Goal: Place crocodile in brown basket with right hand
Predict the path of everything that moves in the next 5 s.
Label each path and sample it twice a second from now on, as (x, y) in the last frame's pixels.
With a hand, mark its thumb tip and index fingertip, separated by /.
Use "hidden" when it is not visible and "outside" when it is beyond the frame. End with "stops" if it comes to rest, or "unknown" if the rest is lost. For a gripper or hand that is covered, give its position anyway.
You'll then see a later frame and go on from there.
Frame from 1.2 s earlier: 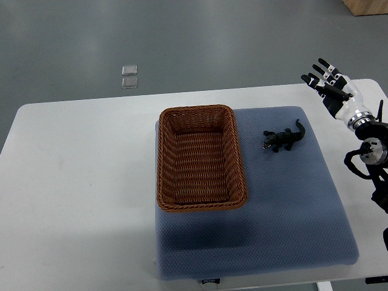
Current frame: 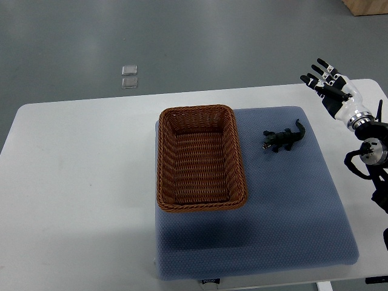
white and black robot hand: (302, 78)/(318, 60) (302, 77)/(319, 59) (301, 77)/(318, 59) (298, 78)/(315, 54) (283, 110)/(282, 69) (299, 134)/(278, 98) (298, 149)/(274, 117) (295, 151)/(272, 126) (293, 150)/(272, 127) (291, 149)/(270, 130) (290, 146)/(273, 129)

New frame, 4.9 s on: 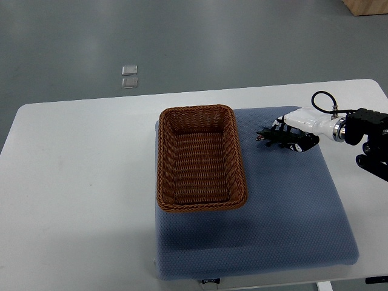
dark toy crocodile: (280, 136) (283, 132) (269, 109) (222, 108) (201, 130) (206, 151) (207, 156) stops
white and black robot hand: (289, 147)/(272, 130) (294, 141)/(277, 125) (281, 120)/(263, 102) (237, 118)/(216, 98) (216, 134)/(191, 113) (219, 146)/(189, 123) (231, 125)/(214, 96) (247, 95)/(244, 59) (267, 73)/(277, 36) (294, 64)/(311, 37) (290, 78)/(308, 50)

